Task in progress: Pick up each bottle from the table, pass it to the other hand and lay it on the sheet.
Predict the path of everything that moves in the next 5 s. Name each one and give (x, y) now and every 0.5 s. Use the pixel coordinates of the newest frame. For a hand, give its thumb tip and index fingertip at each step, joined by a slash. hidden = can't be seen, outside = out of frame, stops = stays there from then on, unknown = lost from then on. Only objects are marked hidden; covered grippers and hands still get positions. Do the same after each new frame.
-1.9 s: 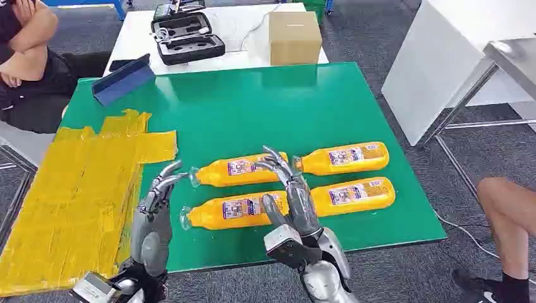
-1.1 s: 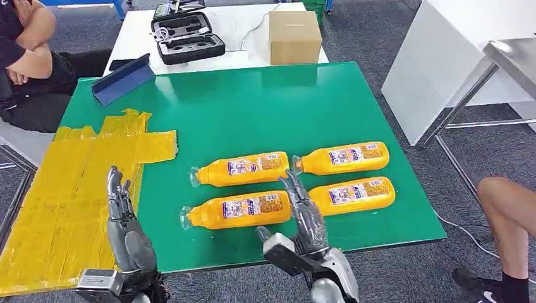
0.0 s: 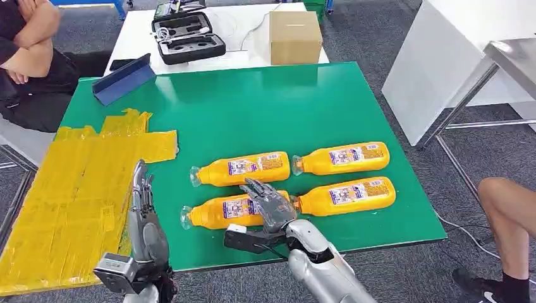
orange detergent bottle: (239, 211) (239, 210) (227, 210) (221, 204) (212, 199) (189, 213) (169, 226) (157, 232) (157, 232) (157, 202) (128, 186)
left robot hand: (150, 223)/(142, 160) (146, 219)/(137, 161) (127, 215)/(103, 179) (140, 211)/(101, 185) (175, 220)/(130, 182) (190, 228)/(149, 177) (188, 231)/(156, 182) (183, 234)/(162, 193) (182, 234)/(158, 199) (188, 203)/(142, 186) (154, 194)/(150, 154)
right robot hand: (245, 229)/(240, 186) (240, 226)/(236, 193) (239, 229)/(236, 195) (239, 229)/(236, 189) (233, 227)/(229, 184) (210, 241)/(200, 195) (193, 253)/(177, 206) (186, 257)/(166, 210) (186, 258)/(167, 211) (219, 203)/(220, 149) (238, 162)/(236, 109)

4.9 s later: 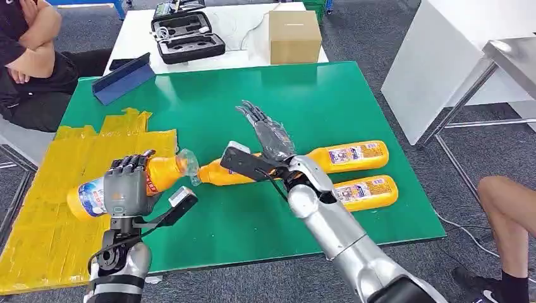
orange detergent bottle: (131, 185) (116, 193) (117, 185) (122, 184) (122, 184) (122, 184) (122, 184) (122, 184) (120, 185) (86, 163) (62, 144)
orange detergent bottle: (242, 170) (242, 170) (242, 170) (244, 168) (258, 161) (261, 163) (262, 174) (261, 180) (259, 158) (239, 136) (198, 146)
orange detergent bottle: (343, 159) (343, 159) (343, 159) (343, 157) (353, 157) (354, 157) (354, 157) (355, 158) (359, 156) stops
left robot hand: (157, 193)/(153, 151) (144, 199)/(139, 165) (147, 189)/(141, 157) (186, 182)/(177, 147) (179, 172)/(195, 141) (185, 172)/(208, 135) (186, 174)/(213, 133) (185, 176)/(212, 132) (178, 177)/(198, 136) (169, 192)/(172, 149) (173, 204)/(153, 162)
right robot hand: (238, 161)/(236, 107) (239, 165)/(234, 116) (249, 182)/(237, 136) (262, 193)/(251, 151) (278, 183)/(272, 150) (280, 183)/(276, 155) (282, 193)/(278, 163) (282, 198)/(281, 166) (274, 178)/(281, 146) (261, 165)/(265, 124) (228, 177)/(229, 134)
human hand on the left: (35, 5)/(25, 1) (35, 5)/(25, 1) (39, 5)/(28, 1) (38, 5)/(28, 1) (38, 5)/(28, 1) (42, 8)/(32, 1) (58, 28)/(53, 31) (77, 64)/(76, 76) (96, 140)/(91, 156) (74, 147)/(68, 163) (70, 129)/(65, 147)
human hand on the right: (30, 76)/(25, 83) (30, 76)/(25, 83) (33, 76)/(28, 83) (31, 76)/(26, 83) (31, 75)/(26, 82) (30, 78)/(25, 85) (22, 74)/(21, 84) (23, 67)/(26, 80) (65, 56)/(65, 67) (84, 51)/(82, 61) (84, 51)/(82, 59)

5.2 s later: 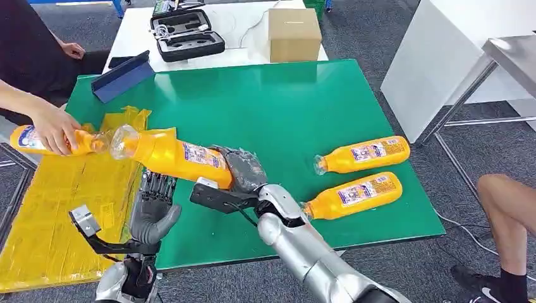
orange detergent bottle: (60, 141) (109, 58) (147, 52) (149, 52) stops
orange detergent bottle: (178, 157) (144, 193) (131, 213) (127, 216) (136, 187) (108, 187) (113, 202) (115, 200) (119, 199) (118, 198) (103, 182)
left robot hand: (178, 206)/(148, 166) (164, 205)/(147, 156) (149, 218)/(139, 167) (147, 218)/(134, 192) (165, 187)/(127, 168) (128, 203)/(122, 165) (131, 213)/(130, 179) (135, 212)/(132, 173) (135, 206)/(127, 168) (127, 198)/(122, 159) (127, 198)/(121, 159)
right robot hand: (211, 187)/(212, 146) (181, 215)/(180, 175) (167, 235)/(167, 191) (165, 237)/(166, 193) (193, 231)/(189, 180) (239, 193)/(232, 138) (297, 194)/(278, 144) (324, 200)/(305, 151) (347, 207)/(332, 160) (366, 216)/(356, 175) (377, 221)/(365, 184)
human hand on the left: (81, 127)/(76, 148) (92, 35)/(104, 54) (136, 33)/(144, 49) (136, 33)/(141, 51) (111, 43)/(117, 52) (110, 48)/(118, 57) (111, 49)/(119, 58) (113, 53)/(121, 61) (102, 80)/(106, 89) (84, 146)/(78, 161) (84, 160)/(69, 181)

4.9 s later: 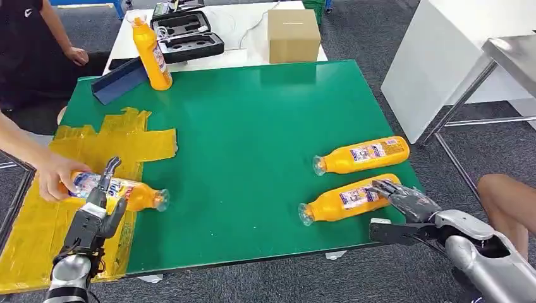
orange detergent bottle: (112, 192) (67, 143) (68, 142) (101, 98) (125, 68) stops
orange detergent bottle: (352, 198) (348, 190) (349, 200) (340, 196) (300, 167) (224, 140) (199, 140) (178, 167) (166, 183) (164, 181) (148, 170)
left robot hand: (126, 198)/(119, 159) (131, 198)/(128, 157) (136, 191)/(134, 150) (135, 192)/(135, 151) (151, 194)/(144, 148) (201, 193)/(180, 134) (207, 177)/(166, 126) (194, 192)/(169, 132) (186, 200)/(172, 143) (185, 194)/(171, 154) (174, 171)/(153, 141)
right robot hand: (381, 224)/(367, 187) (360, 210)/(356, 172) (348, 216)/(346, 182) (343, 215)/(339, 177) (304, 192)/(301, 150) (232, 167)/(234, 121) (199, 168)/(209, 124) (184, 194)/(187, 150) (174, 209)/(173, 165) (178, 207)/(175, 162) (202, 192)/(199, 150)
human hand on the left: (90, 170)/(74, 191) (57, 120)/(49, 141) (92, 127)/(95, 146) (106, 81)/(111, 99) (118, 50)/(124, 68) (116, 48)/(121, 64) (113, 50)/(121, 67) (91, 73)/(97, 83) (77, 86)/(82, 92) stops

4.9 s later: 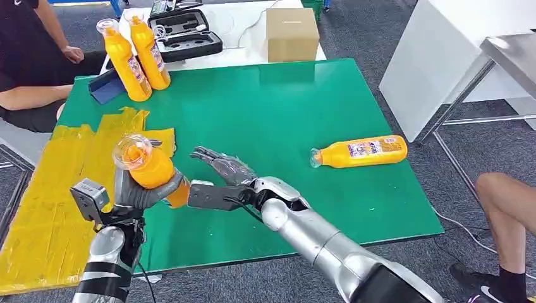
orange detergent bottle: (155, 172) (118, 162) (121, 176) (124, 190) (136, 196) (139, 196) (132, 190) (105, 154) (91, 114) (103, 88) (110, 78)
orange detergent bottle: (361, 152) (361, 152) (362, 153) (363, 154) (363, 154) (363, 154) (363, 154) (363, 154) (362, 155) (361, 161) (362, 175)
left robot hand: (181, 172)/(160, 142) (146, 167)/(127, 135) (147, 182)/(136, 148) (149, 197)/(145, 161) (169, 209)/(160, 164) (164, 192)/(161, 149) (158, 181)/(160, 138) (156, 179)/(160, 135) (157, 177)/(161, 134) (159, 176)/(165, 133) (162, 173)/(169, 130)
right robot hand: (193, 197)/(190, 155) (239, 172)/(233, 131) (306, 158)/(299, 112) (373, 144)/(365, 94) (407, 152)/(396, 103) (389, 166)/(378, 123) (372, 172)/(362, 132) (374, 174)/(364, 135) (374, 179)/(364, 139) (365, 186)/(356, 150) (358, 191)/(352, 162)
human hand on the left: (77, 86)/(82, 92) (77, 86)/(82, 92) (82, 87)/(87, 92) (86, 87)/(91, 93) (90, 72)/(94, 79) (84, 111)/(84, 122) (104, 156)/(90, 174) (108, 133)/(99, 151) (101, 92)/(102, 109) (94, 65)/(102, 84) (102, 65)/(108, 84)

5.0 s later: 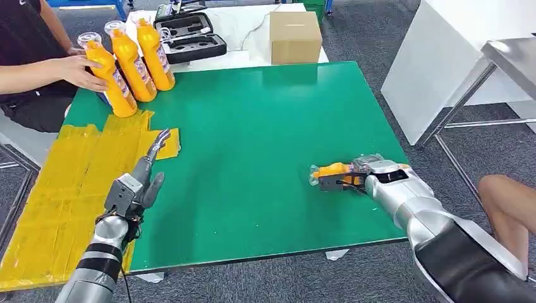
orange detergent bottle: (155, 54) (150, 55) (147, 57) (147, 59) (147, 62) (147, 62) (147, 53) stops
orange detergent bottle: (133, 64) (128, 66) (126, 67) (126, 69) (126, 72) (126, 72) (125, 64) stops
orange detergent bottle: (362, 175) (348, 174) (299, 181) (295, 189) (291, 198) (292, 194) (296, 192) (299, 192) (299, 192) (299, 193) (304, 189)
left robot hand: (162, 173)/(169, 130) (165, 172)/(173, 129) (187, 157)/(200, 113) (196, 150)/(211, 105) (206, 142)/(223, 96) (194, 150)/(208, 105) (169, 172)/(176, 129) (157, 180)/(162, 136) (142, 193)/(145, 147) (126, 207)/(127, 159) (119, 214)/(119, 165)
right robot hand: (358, 191)/(352, 162) (343, 190)/(337, 160) (296, 198)/(290, 166) (292, 208)/(287, 172) (289, 218)/(285, 179) (275, 211)/(281, 177) (265, 199)/(259, 157) (251, 193)/(238, 148) (250, 195)/(238, 146) (278, 209)/(271, 161) (295, 212)/(292, 165)
human hand on the left: (102, 65)/(108, 84) (95, 64)/(106, 81) (90, 64)/(103, 82) (88, 90)/(95, 102) (85, 115)/(86, 121) (85, 113)/(86, 120) (84, 107)/(85, 113) stops
human hand on the right: (85, 53)/(83, 61) (81, 54)/(79, 63) (79, 55)/(76, 64) (81, 60)/(78, 69) (84, 65)/(80, 75) (83, 64)/(80, 73) (80, 55)/(78, 64) stops

